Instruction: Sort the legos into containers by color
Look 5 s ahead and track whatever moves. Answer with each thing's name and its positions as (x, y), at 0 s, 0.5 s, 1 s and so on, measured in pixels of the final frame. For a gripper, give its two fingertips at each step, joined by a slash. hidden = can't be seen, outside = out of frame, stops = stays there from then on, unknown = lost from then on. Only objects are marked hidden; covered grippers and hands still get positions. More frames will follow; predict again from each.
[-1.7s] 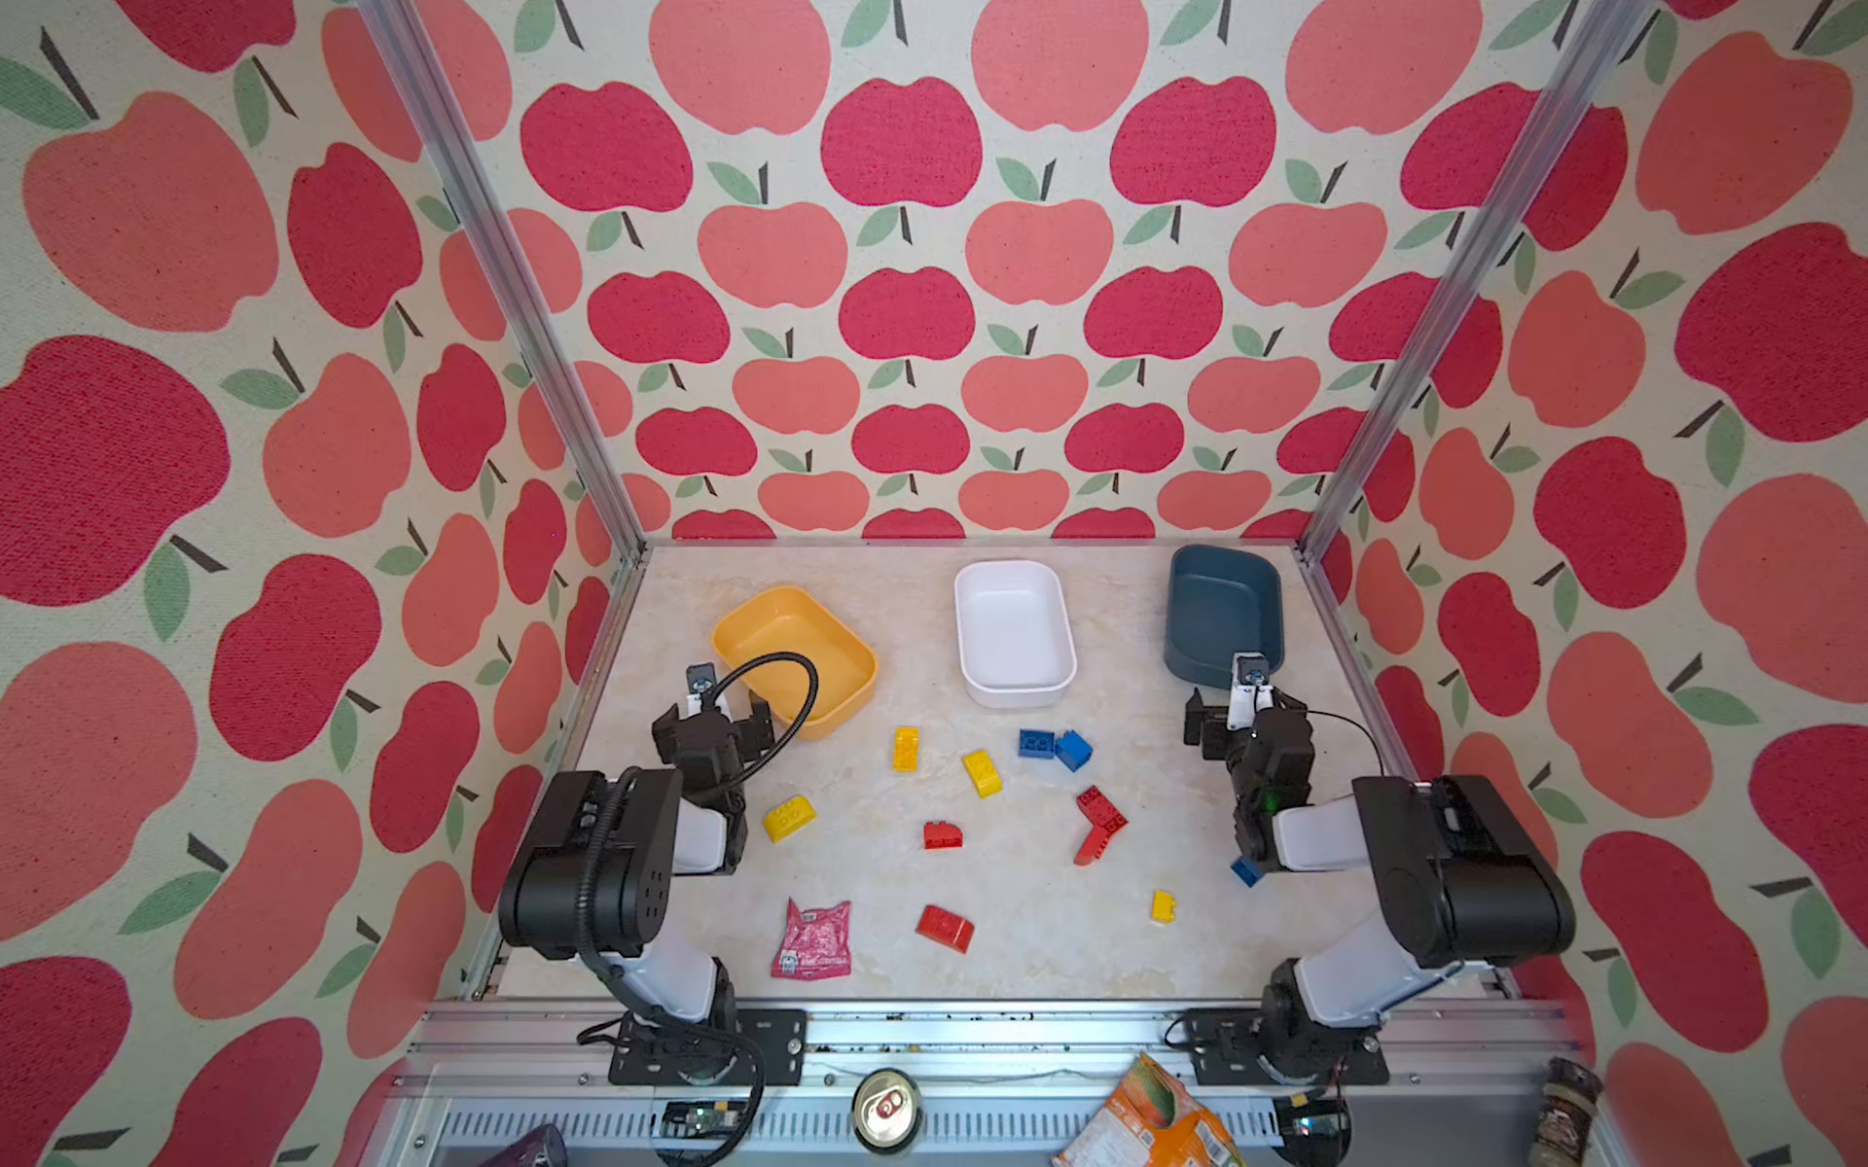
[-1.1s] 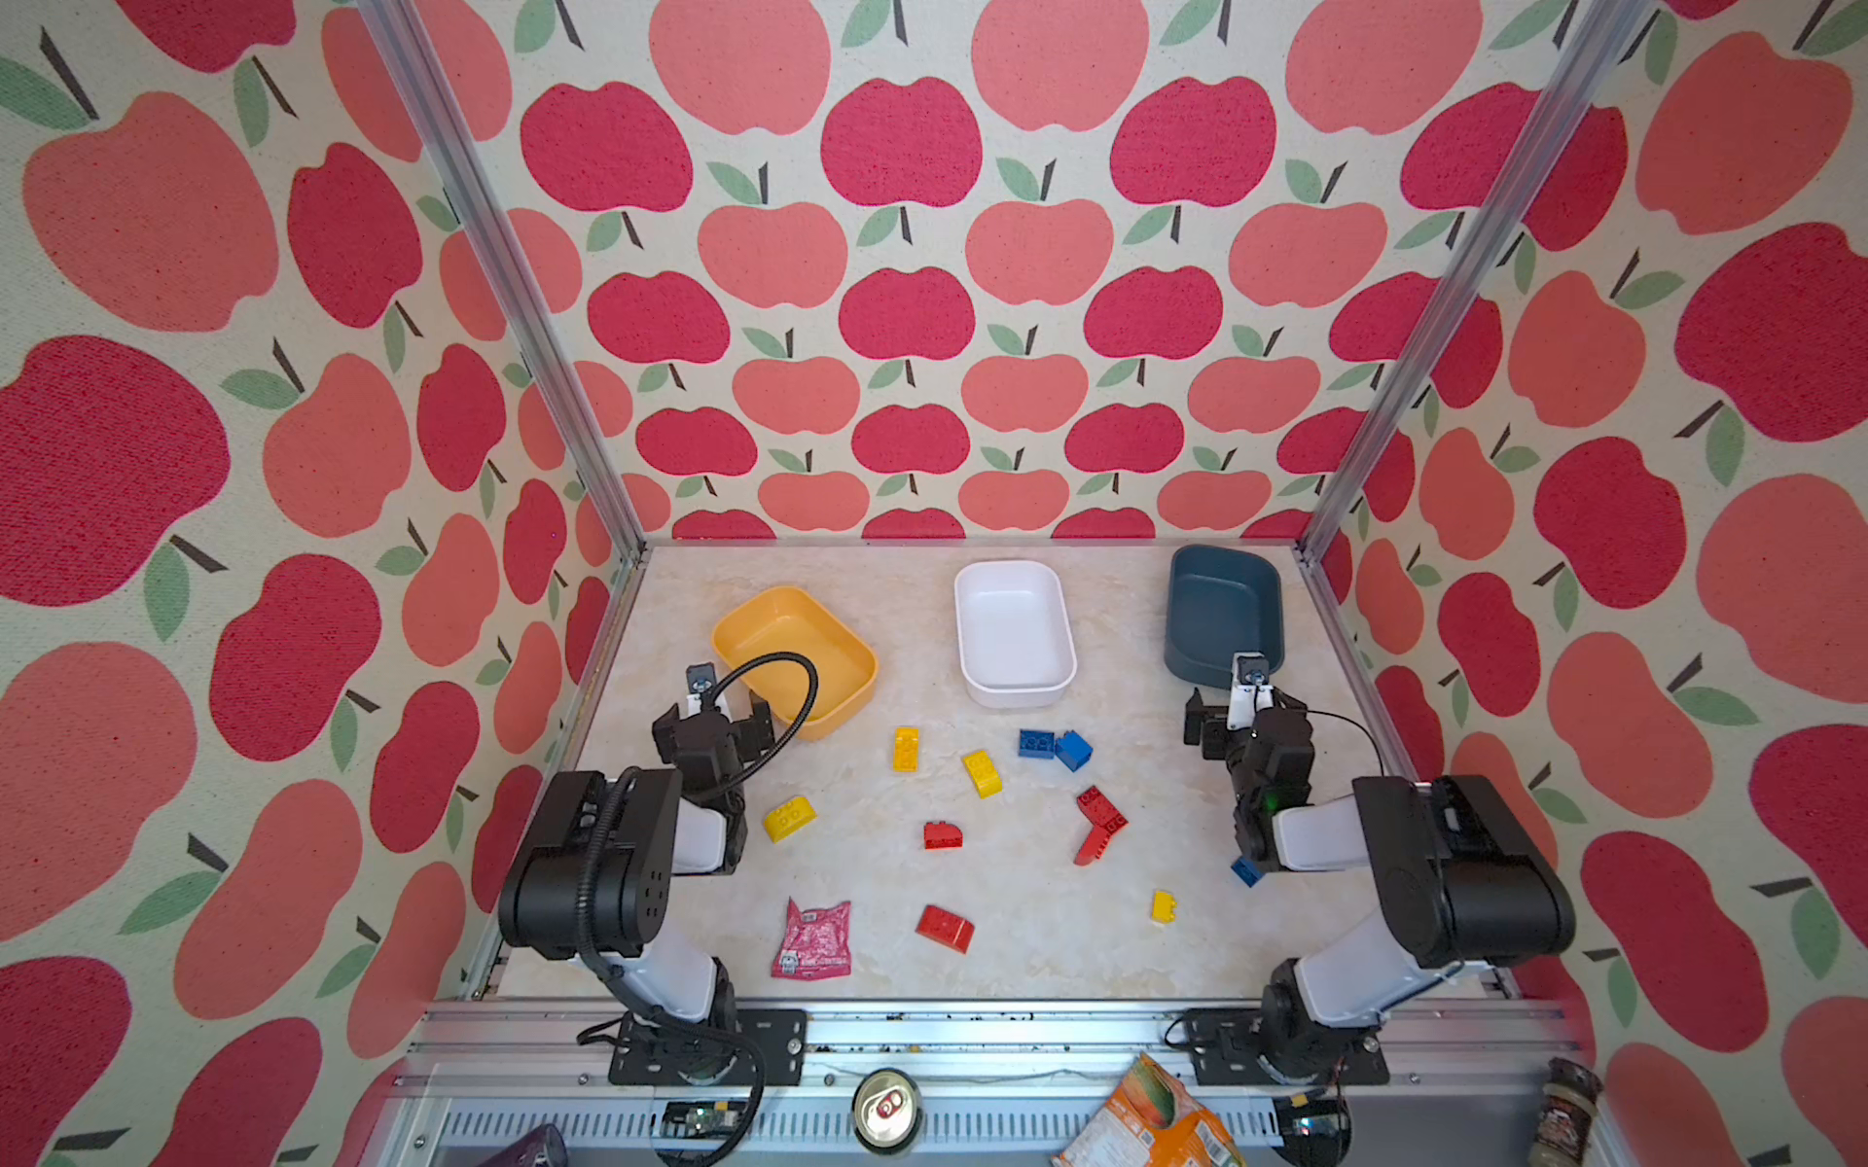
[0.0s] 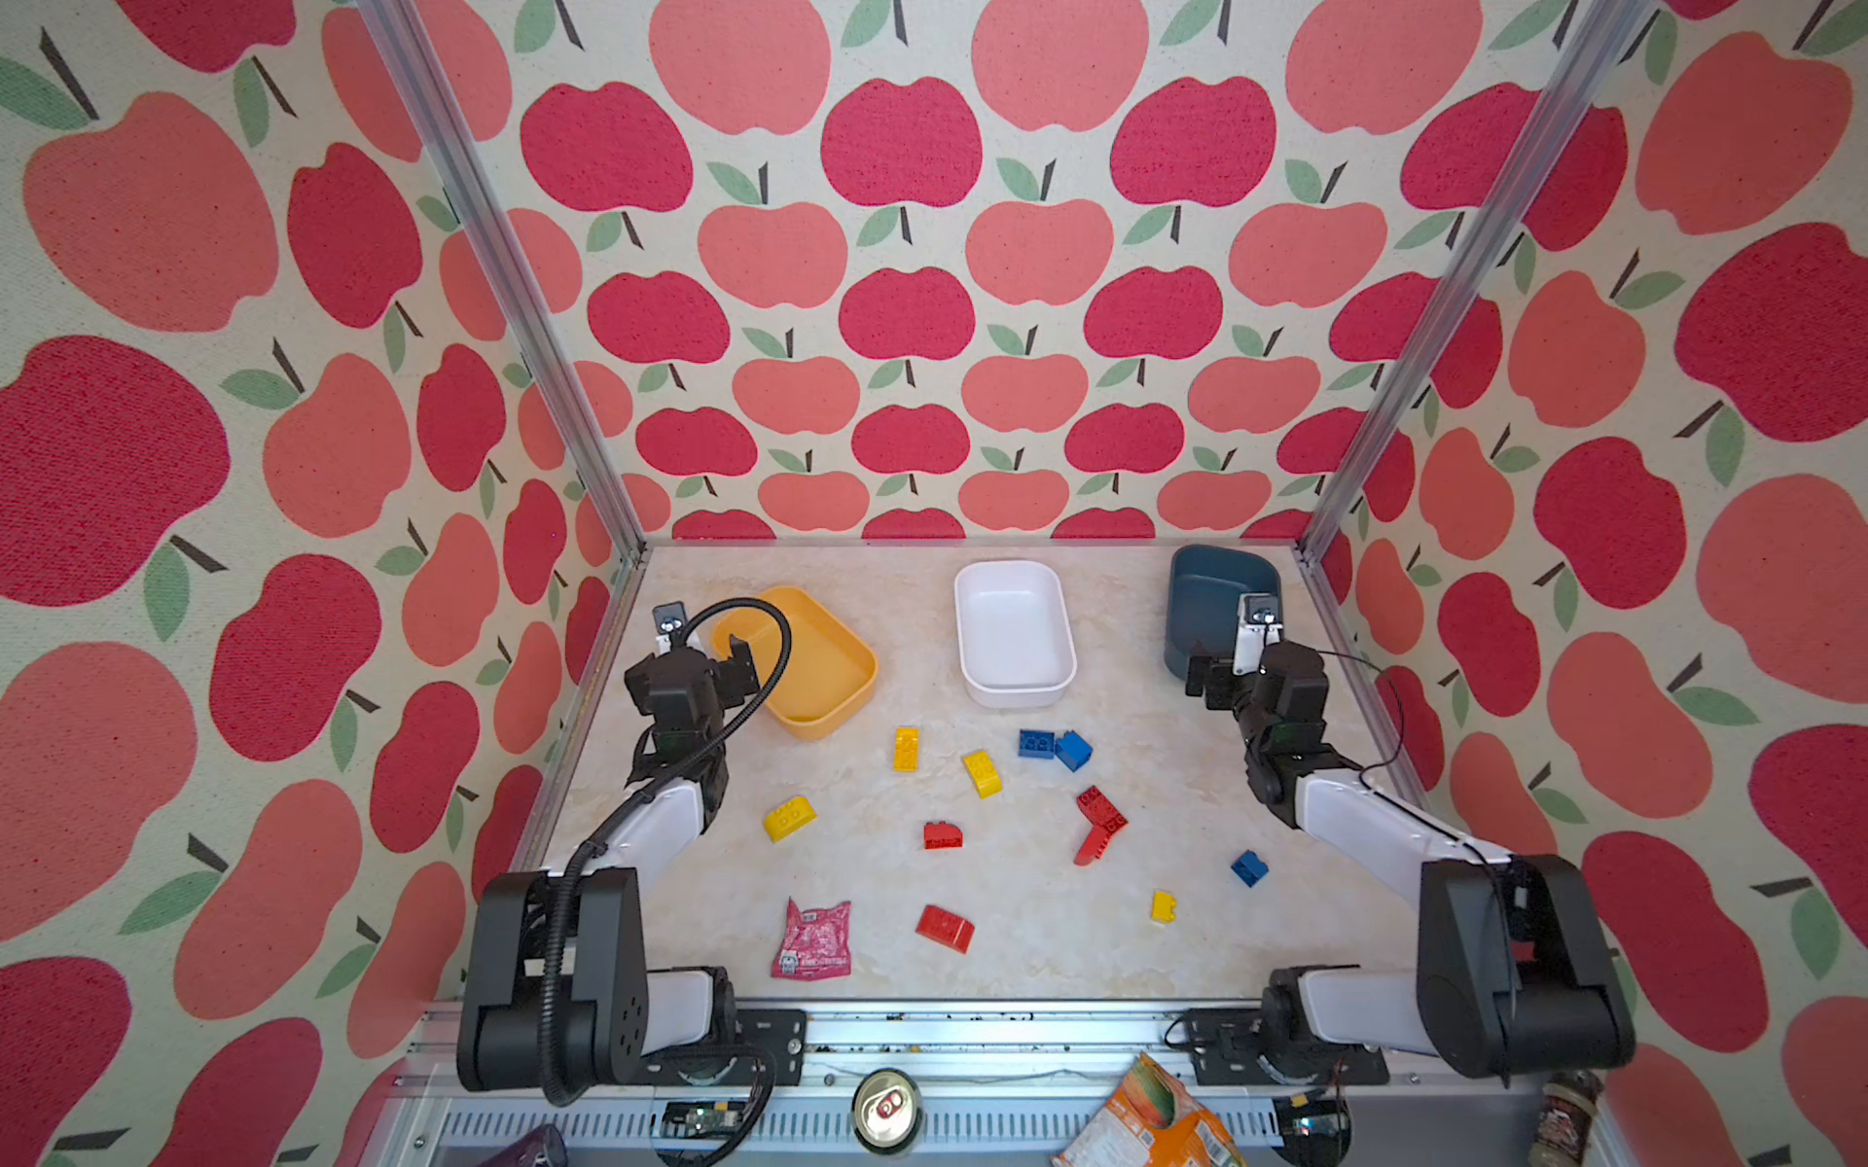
yellow container: (794, 659) (796, 659) (798, 660) (804, 661) (812, 662) (838, 655) (863, 645) (886, 642) (901, 641) stops
left gripper: (636, 671)/(741, 648) (698, 674)/(740, 643) (749, 677)/(740, 640) (758, 679)/(747, 642) (769, 676)/(758, 642) (797, 652)/(790, 624) (825, 633)/(821, 607) (848, 627)/(845, 601) (863, 627)/(860, 601) stops
right gripper: (1194, 662)/(1302, 665) (1171, 661)/(1269, 662) (1152, 661)/(1242, 661) (1146, 666)/(1236, 666) (1141, 671)/(1232, 671) (1141, 671)/(1232, 671) (1141, 671)/(1232, 671) (1141, 671)/(1232, 671) (1141, 671)/(1232, 671) (1142, 671)/(1233, 671) (1179, 654)/(1259, 655)

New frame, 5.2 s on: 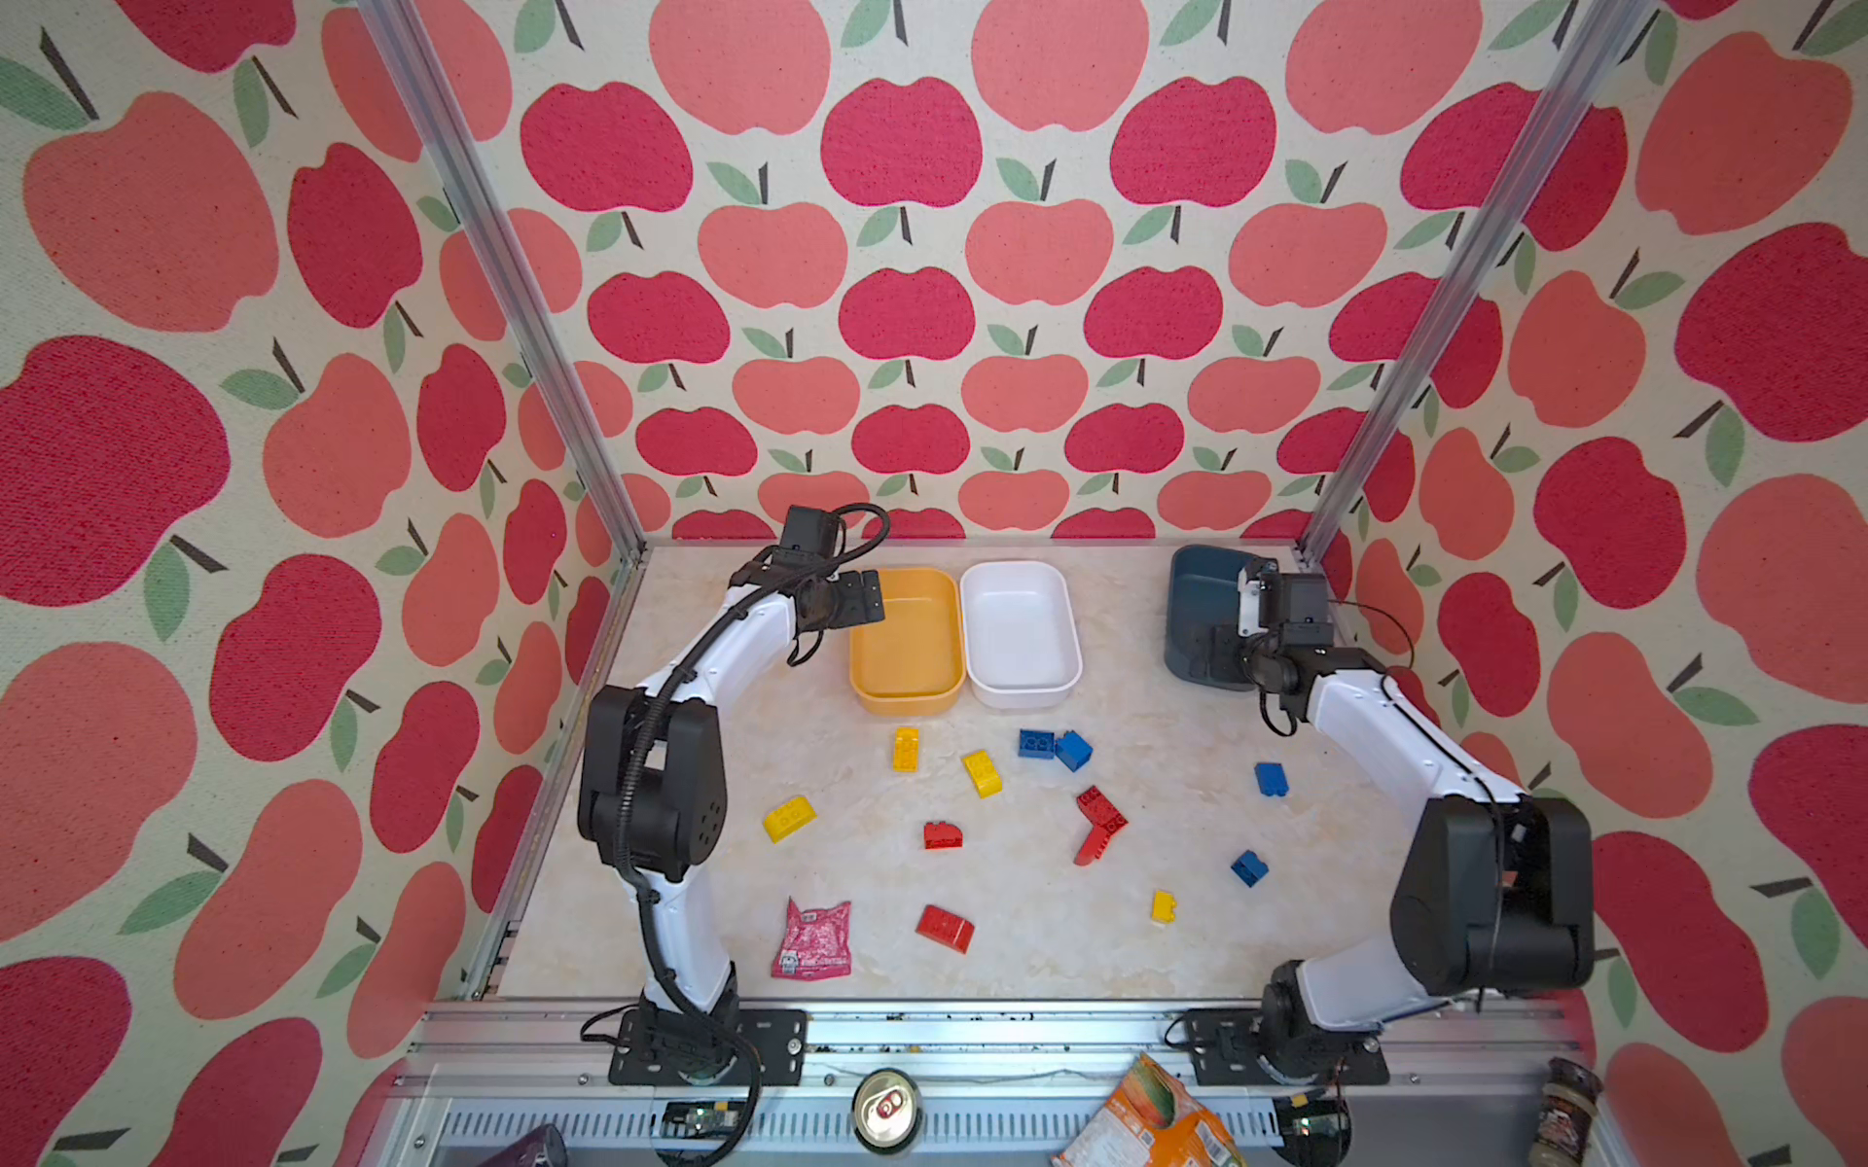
dark blue container: (1223, 616) (1223, 616) (1225, 614) (1219, 614) (1183, 620) (1149, 627) (1126, 632) stops
left gripper: (879, 619)/(873, 575) (846, 659)/(838, 616) (845, 656)/(834, 612) stops
right gripper: (1214, 636)/(1284, 639) (1278, 648)/(1290, 607) (1277, 646)/(1288, 610) (1269, 645)/(1280, 613) (1237, 647)/(1244, 617) (1205, 649)/(1211, 620) (1184, 651)/(1191, 622) (1175, 653)/(1184, 624) (1183, 647)/(1203, 613) (1220, 689)/(1269, 701) (1236, 726)/(1287, 744)

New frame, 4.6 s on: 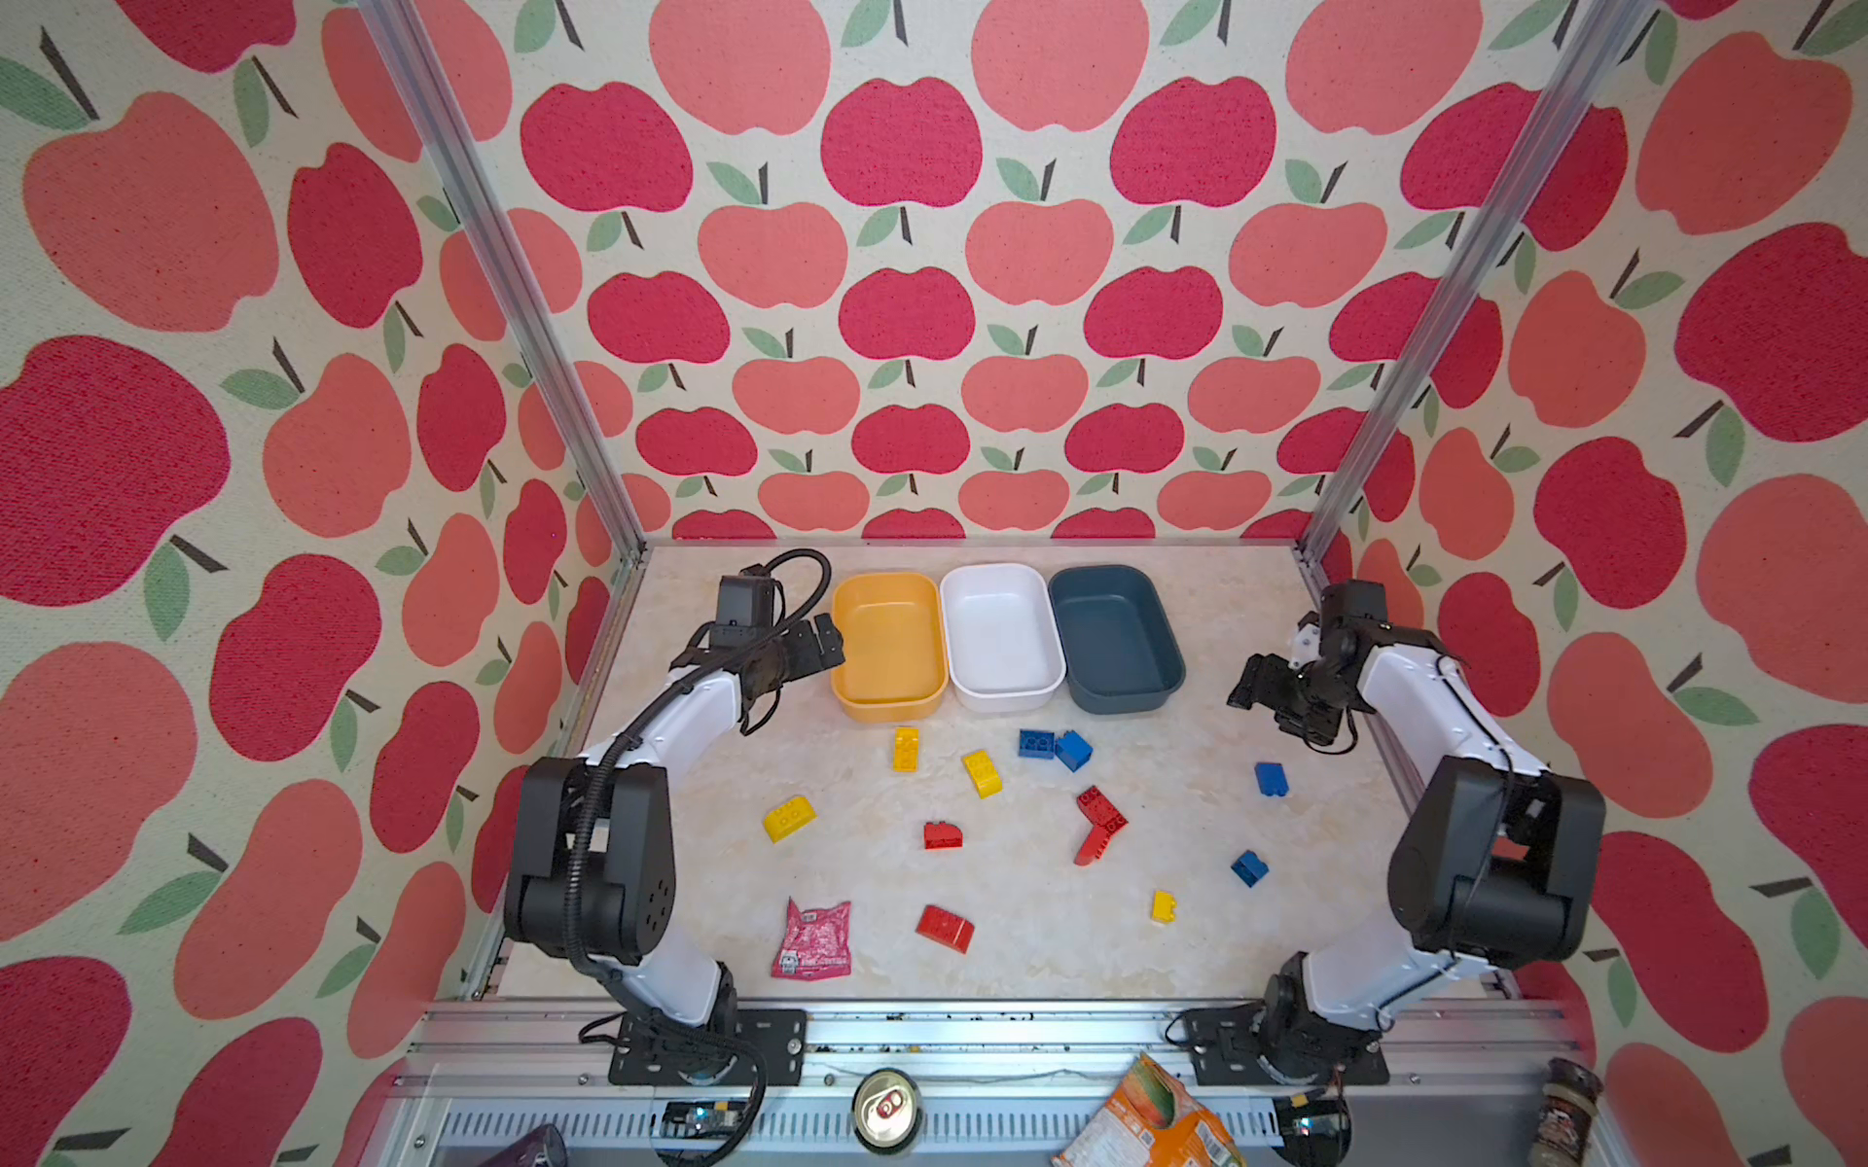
blue lego brick: (1270, 779) (1270, 779) (1270, 779) (1267, 779) (1258, 770) (1197, 694) (1133, 646) (1100, 674) stops
left gripper: (841, 659)/(826, 616) (837, 659)/(821, 616) (833, 659)/(815, 616) (829, 662)/(811, 619) (829, 668)/(811, 624) (826, 674)/(808, 630) (824, 689)/(804, 645) (817, 724)/(800, 677) (797, 759)/(803, 712) (774, 829)/(814, 747) (768, 840)/(794, 782)
right gripper: (1229, 700)/(1284, 724) (1238, 732)/(1288, 749) (1247, 764)/(1292, 774) (1252, 773)/(1284, 779) (1243, 764)/(1275, 770) (1182, 691)/(1214, 697) (1121, 645)/(1151, 649) (1097, 642)/(1147, 645) (1103, 654)/(1153, 653) (1109, 677)/(1132, 639) (1109, 689)/(1127, 648)

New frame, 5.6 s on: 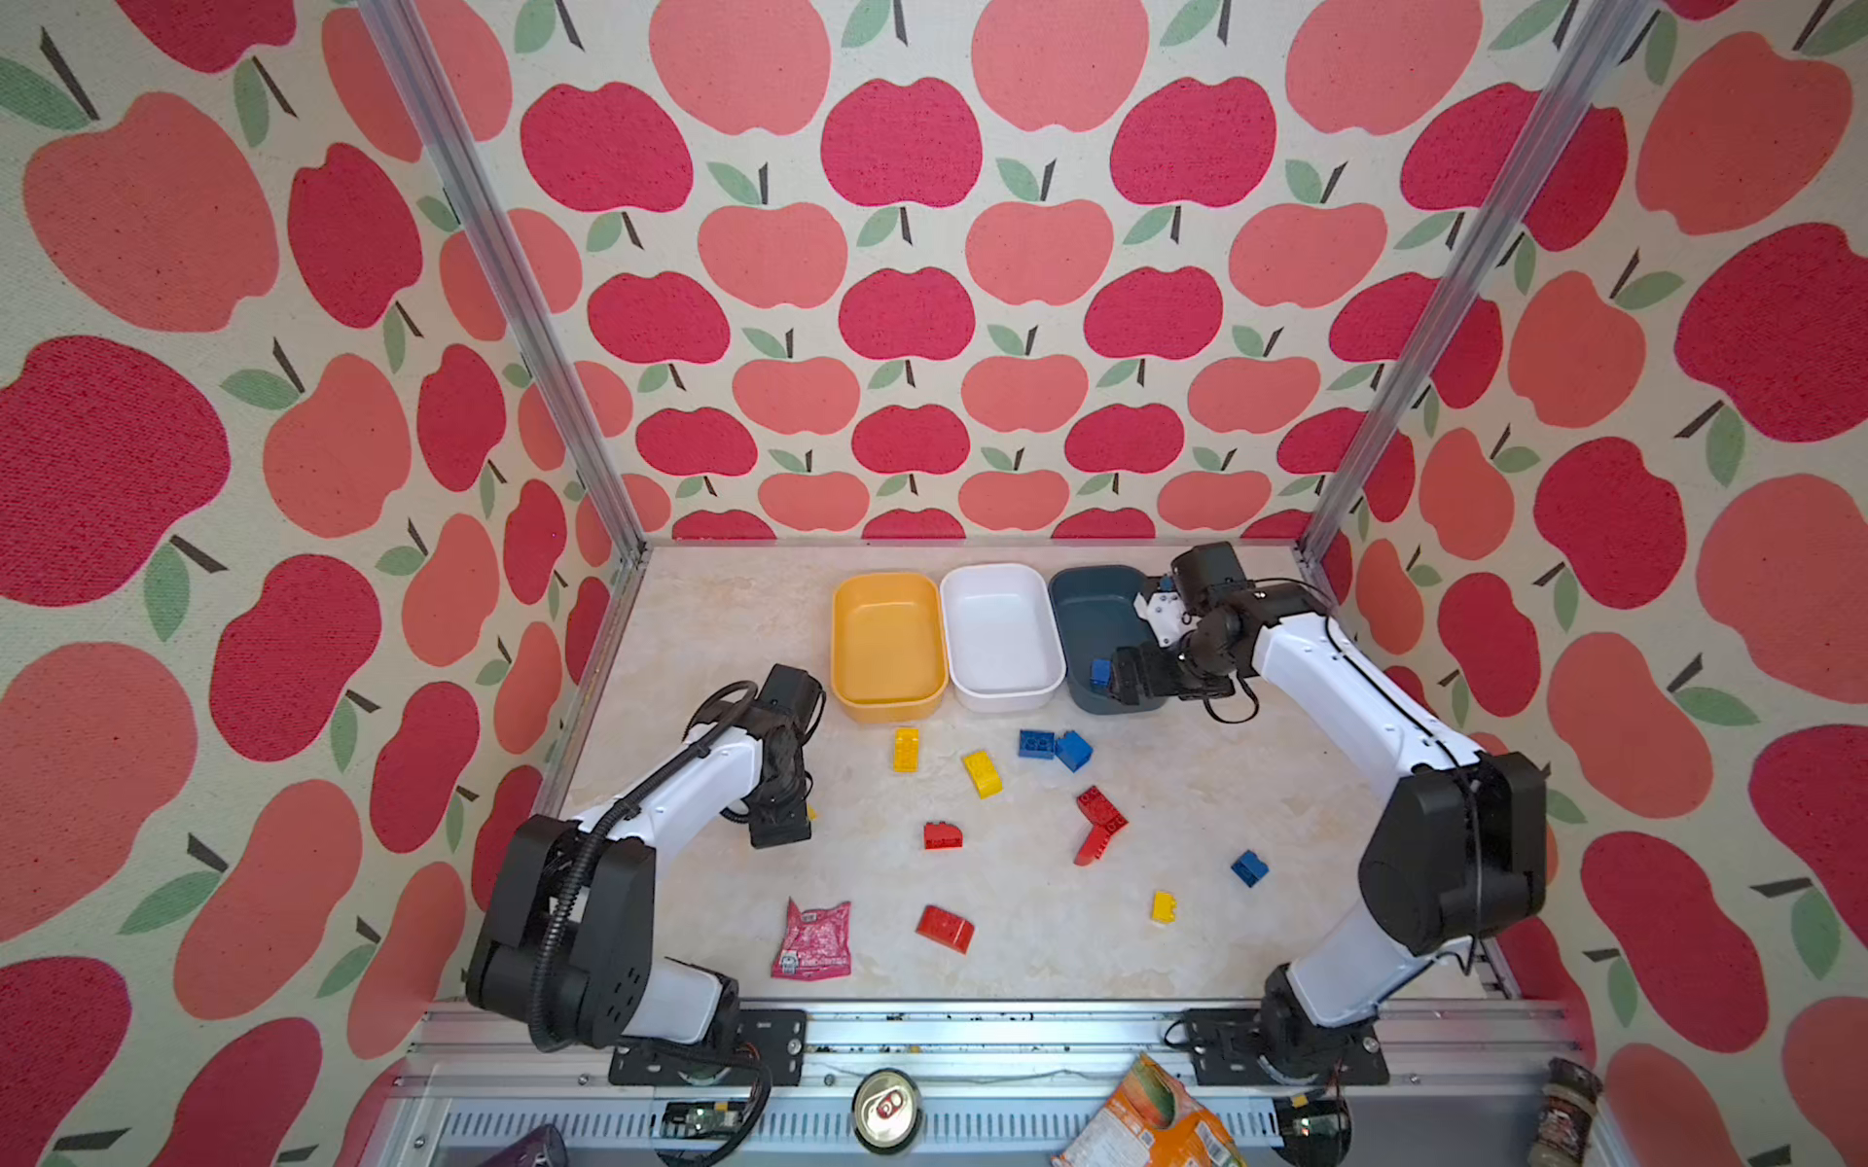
yellow lego brick: hidden hidden hidden hidden (786, 756) (819, 682) (867, 635) (881, 654) (884, 674) stops
left gripper: (779, 840)/(788, 794) (782, 835)/(788, 798) (782, 831)/(788, 802) (779, 815)/(789, 785) (774, 773)/(793, 740) (805, 694)/(834, 665) (849, 642)/(888, 624) (853, 647)/(903, 632) (860, 650)/(908, 629) (910, 637)/(908, 592) (892, 652)/(880, 606)
right gripper: (1109, 691)/(1127, 651) (1110, 691)/(1127, 651) (1113, 693)/(1128, 651) (1116, 695)/(1131, 652) (1118, 698)/(1132, 654) (1119, 708)/(1136, 662) (1122, 718)/(1141, 674) (1123, 720)/(1141, 675) (1119, 729)/(1139, 682) (1112, 749)/(1130, 702) (1090, 782)/(1116, 741)

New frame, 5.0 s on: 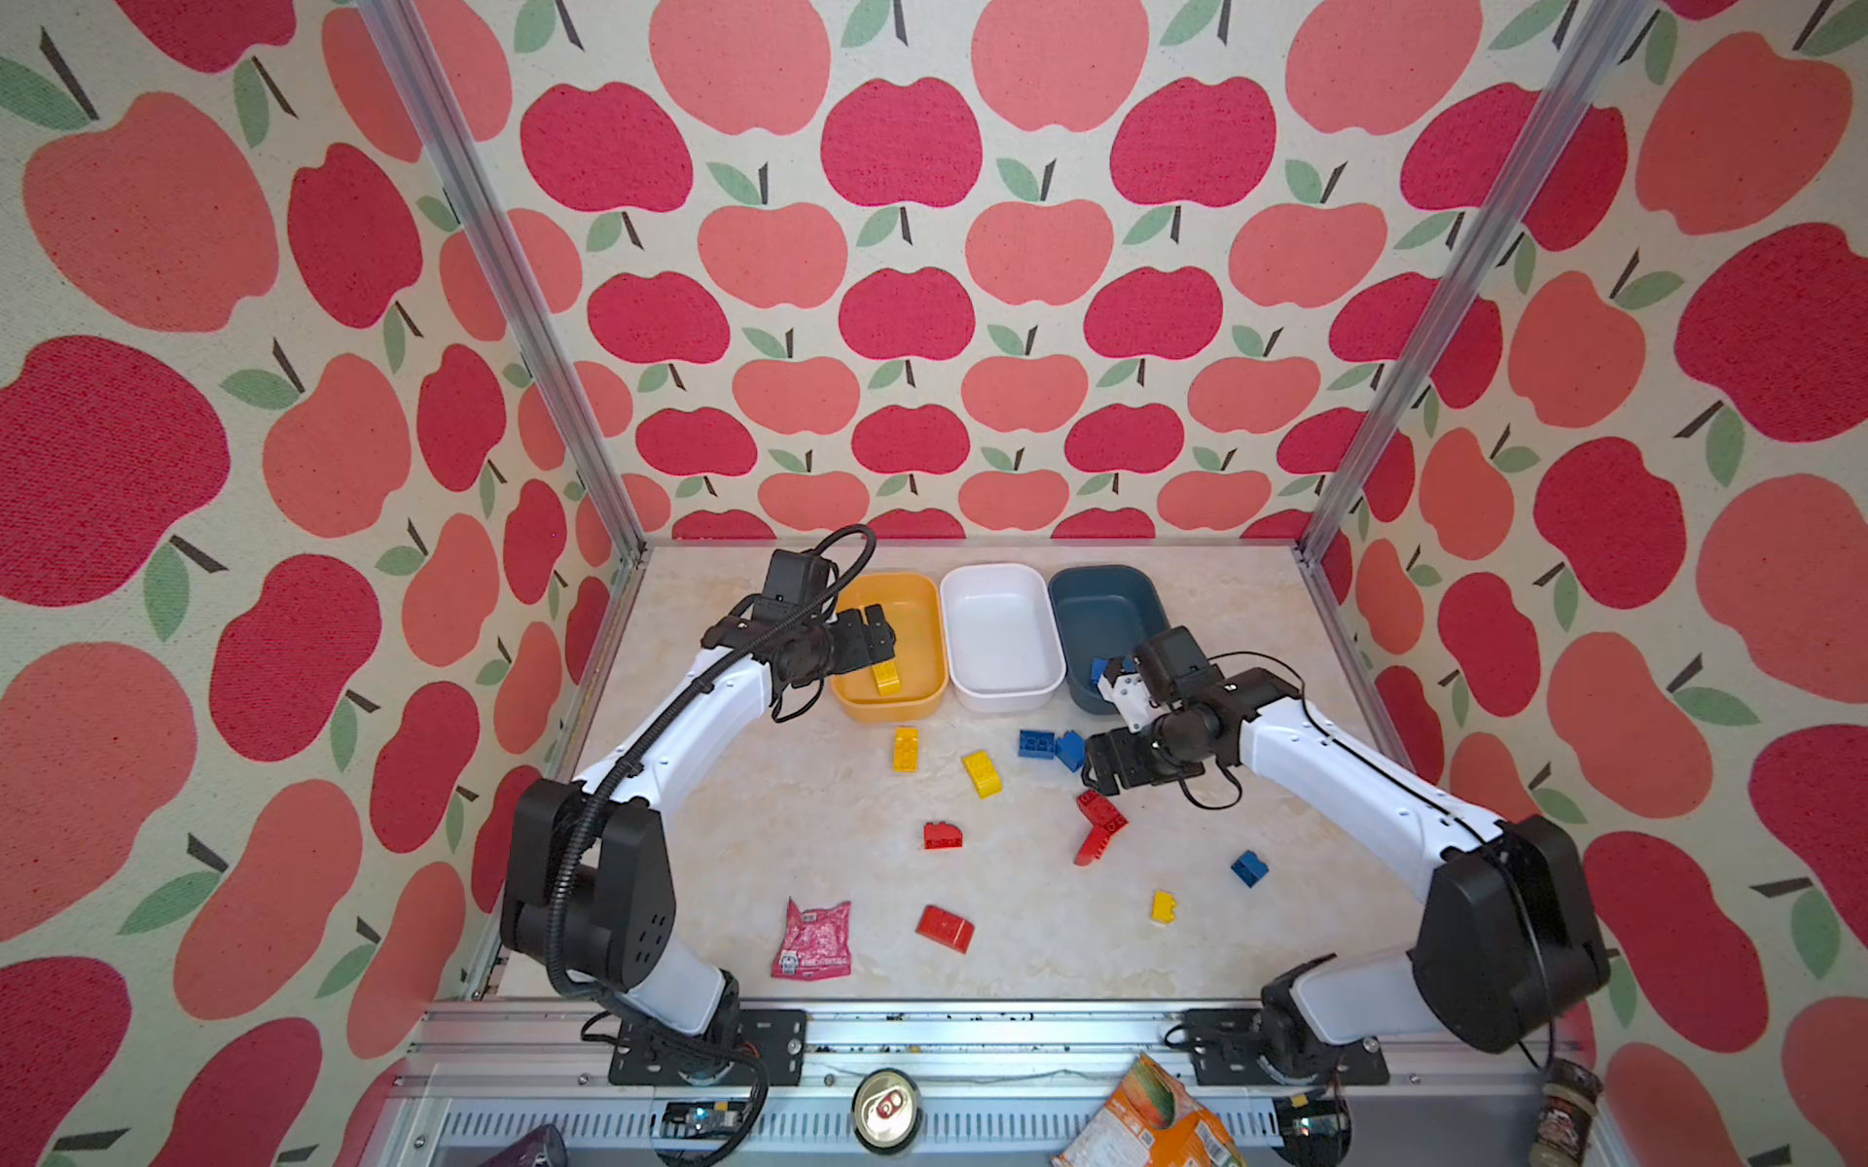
red lego brick: (1100, 811) (1100, 811) (1100, 811) (1100, 811) (1100, 808) (1084, 754) (1046, 682) (1010, 649) (1001, 668) stops
left gripper: (890, 654)/(879, 607) (882, 668)/(864, 621) (879, 674)/(858, 627) (876, 674)/(855, 627) (873, 677)/(852, 630) stops
right gripper: (1089, 785)/(1115, 744) (1071, 814)/(1124, 788) (1071, 820)/(1121, 794) (1082, 820)/(1115, 799) (1083, 817)/(1115, 797) (1067, 760)/(1102, 745) (1029, 687)/(1063, 676) (996, 648)/(1032, 639) (993, 655)/(1042, 642) (1031, 682)/(1078, 669) (1102, 738)/(1154, 735)

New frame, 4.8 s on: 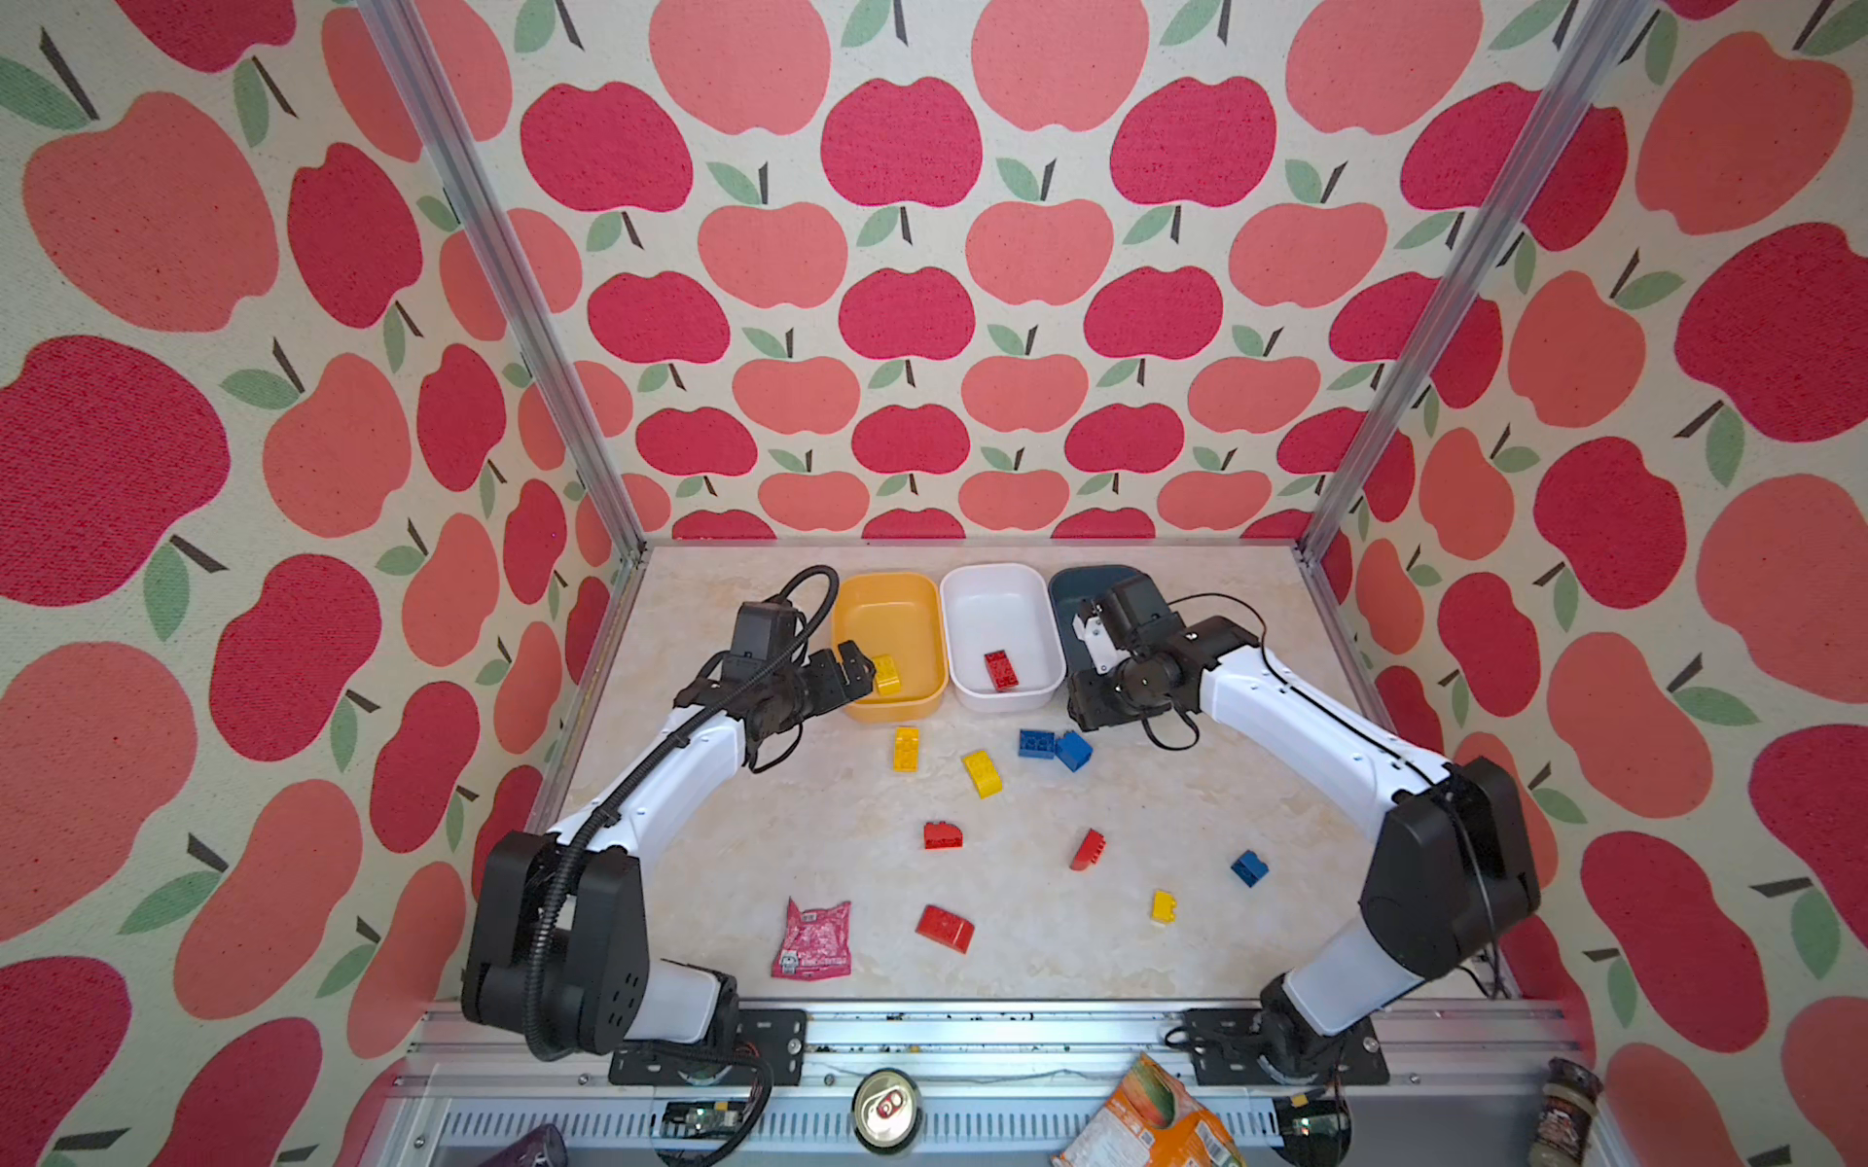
small blue lego brick: (1249, 866) (1249, 866) (1249, 866) (1249, 866) (1249, 866) (1249, 866) (1244, 841) (1233, 791) hidden hidden (1106, 659)
right gripper: (1074, 721)/(1121, 709) (1159, 772)/(1221, 786) (1203, 807)/(1285, 857) (1218, 835)/(1291, 895) (1223, 843)/(1284, 902) (1232, 852)/(1267, 884) (1228, 827)/(1262, 857) (1218, 779)/(1251, 806) (1169, 687)/(1199, 703) (1116, 644)/(1148, 648) (1099, 644)/(1149, 644)

